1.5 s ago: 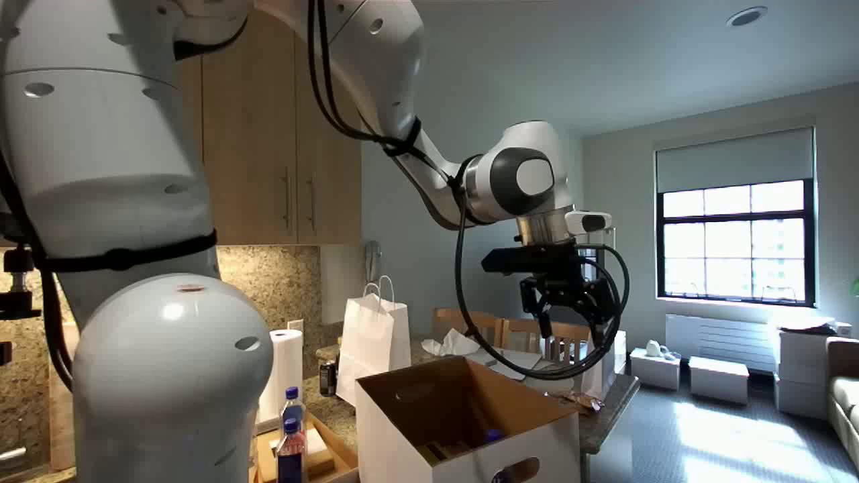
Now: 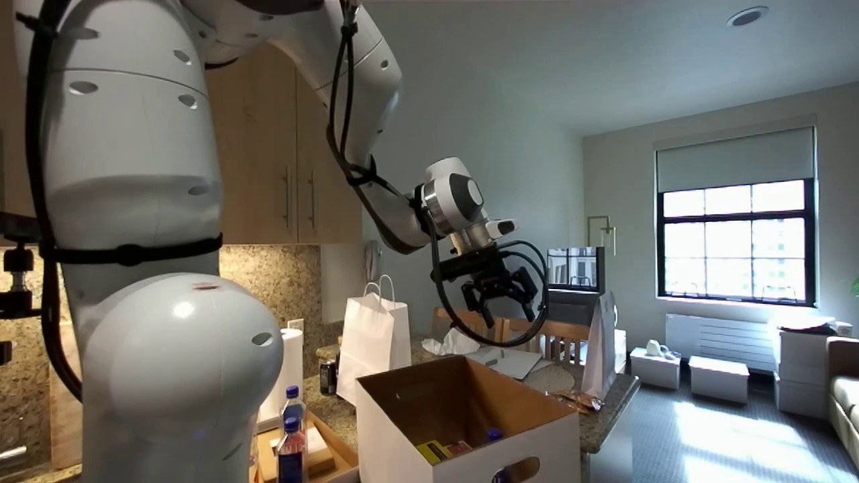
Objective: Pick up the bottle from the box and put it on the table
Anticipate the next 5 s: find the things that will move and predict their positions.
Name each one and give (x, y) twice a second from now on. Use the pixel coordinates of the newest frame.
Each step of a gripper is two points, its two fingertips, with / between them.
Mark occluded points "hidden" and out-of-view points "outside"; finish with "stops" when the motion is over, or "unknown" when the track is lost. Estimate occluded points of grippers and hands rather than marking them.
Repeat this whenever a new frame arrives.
clear water bottle with blue cap: (499, 474) (499, 474) (499, 474) (499, 474) (499, 474) (499, 474) (499, 474) (499, 474) (503, 474) (511, 470) (509, 453)
gripper: (530, 320)/(494, 326) (509, 371)/(470, 372) (516, 394)/(477, 392) (517, 399)/(478, 396) (517, 414)/(479, 410) (520, 426)/(483, 422) (516, 440)/(479, 438) (514, 447)/(484, 446) (510, 448)/(494, 448) (517, 446)/(502, 447) (513, 425)/(499, 427)

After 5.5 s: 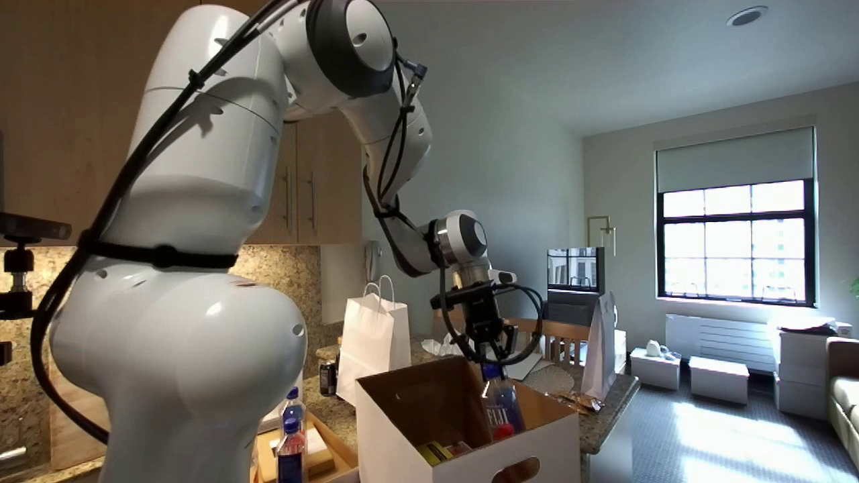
clear water bottle with blue cap: (502, 408) (481, 356) (446, 317) (398, 307) (375, 301) (368, 303) (365, 309) (352, 314) (317, 313) hidden hidden
gripper: (504, 380)/(490, 382) (483, 323)/(470, 324) (449, 288)/(437, 289) (400, 281)/(388, 283) (367, 273)/(355, 277) (370, 273)/(358, 277) (365, 284)/(353, 288) (357, 291)/(344, 294) (320, 290)/(308, 292) (302, 303)/(291, 305) (298, 323)/(289, 325)

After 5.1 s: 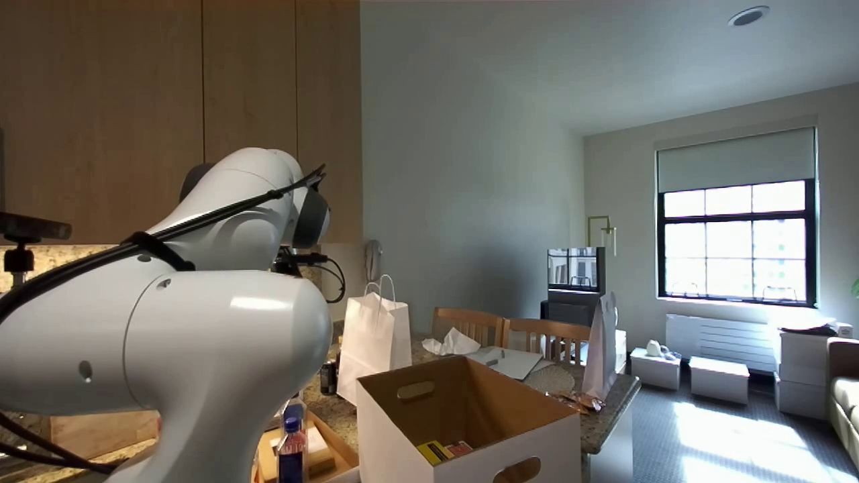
gripper: (298, 323)/(289, 325) (300, 303)/(291, 306) (288, 314)/(279, 318) (260, 348)/(249, 352) (239, 383)/(226, 388) (240, 393)/(227, 397) (238, 411)/(221, 418) (252, 399)/(218, 411) (273, 361)/(238, 373) (310, 335)/(274, 345) (357, 322)/(320, 324)

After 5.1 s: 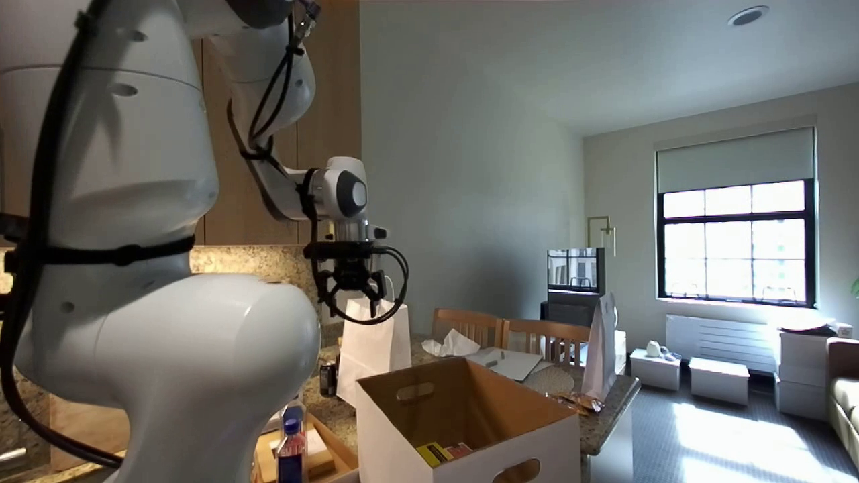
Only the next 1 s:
gripper: (372, 316)/(336, 316) (429, 287)/(396, 283) (427, 286)/(398, 287)

